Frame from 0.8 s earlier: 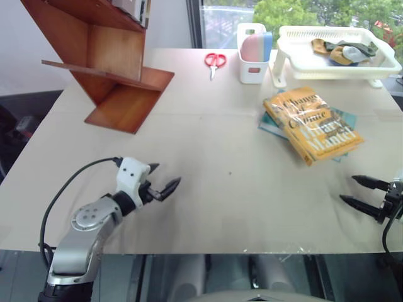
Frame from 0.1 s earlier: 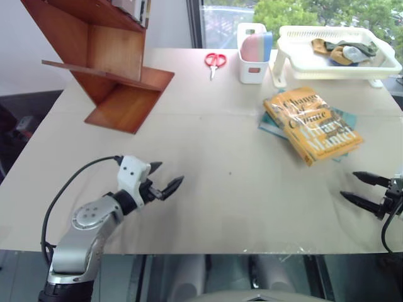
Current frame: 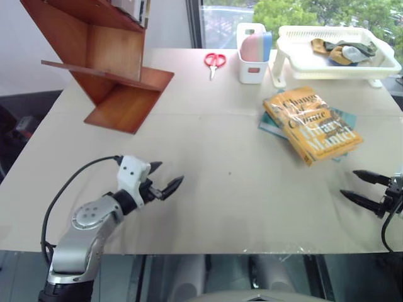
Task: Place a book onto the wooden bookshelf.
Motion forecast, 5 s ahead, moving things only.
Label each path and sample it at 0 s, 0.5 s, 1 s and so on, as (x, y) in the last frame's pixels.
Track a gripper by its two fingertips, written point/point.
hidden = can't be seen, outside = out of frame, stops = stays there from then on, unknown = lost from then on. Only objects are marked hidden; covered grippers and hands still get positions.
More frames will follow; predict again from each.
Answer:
orange book: (312, 124) (311, 123) (310, 123) (303, 124) (286, 128) (264, 140) (227, 158) (227, 158) (227, 158) (235, 155) (240, 153)
teal book: (308, 124) (307, 124) (306, 123) (302, 124) (292, 125) (269, 132) (239, 145) (239, 145) (239, 145) (242, 147) (243, 147)
left gripper: (162, 162)/(184, 176) (164, 148)/(184, 165) (166, 134)/(185, 155) (162, 124)/(179, 149) (151, 123)/(167, 152) (150, 125)/(167, 154) (152, 128)/(167, 157) (161, 132)/(178, 153) (197, 172)/(205, 169) (210, 172)/(216, 164) (220, 174)/(225, 163)
right gripper: (352, 171)/(340, 191) (350, 150)/(341, 163) (347, 128)/(342, 134) (337, 115)/(334, 117) (315, 114)/(313, 116) (293, 122)/(290, 124) (263, 137)/(260, 140) (318, 111)/(295, 115) (322, 110)/(303, 131) (327, 113)/(310, 138) (333, 114)/(316, 141)

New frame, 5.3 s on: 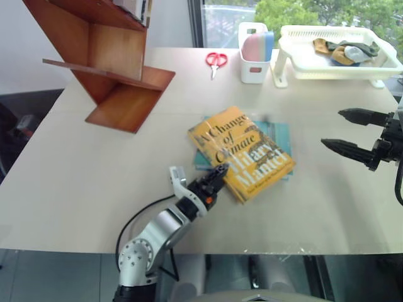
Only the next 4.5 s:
orange book: (241, 153) (243, 153) (243, 143) (231, 75) (170, 44) (99, 58) (89, 60) (80, 62) stops
left gripper: (223, 176)/(229, 164) (225, 176)/(229, 169) (218, 168)/(223, 164) (185, 92)/(191, 99) (123, 48)/(129, 59) (67, 52)/(72, 63) (60, 53)/(65, 65) (53, 55)/(58, 68) (65, 67)/(87, 93) (96, 90)/(126, 118)
right gripper: (338, 112)/(321, 140) (334, 122)/(322, 150) (347, 132)/(351, 165) (357, 122)/(365, 152) (360, 112)/(368, 140) (363, 106)/(373, 134) (366, 94)/(378, 122) (368, 82)/(383, 109) (356, 97)/(370, 121) (341, 120)/(351, 142)

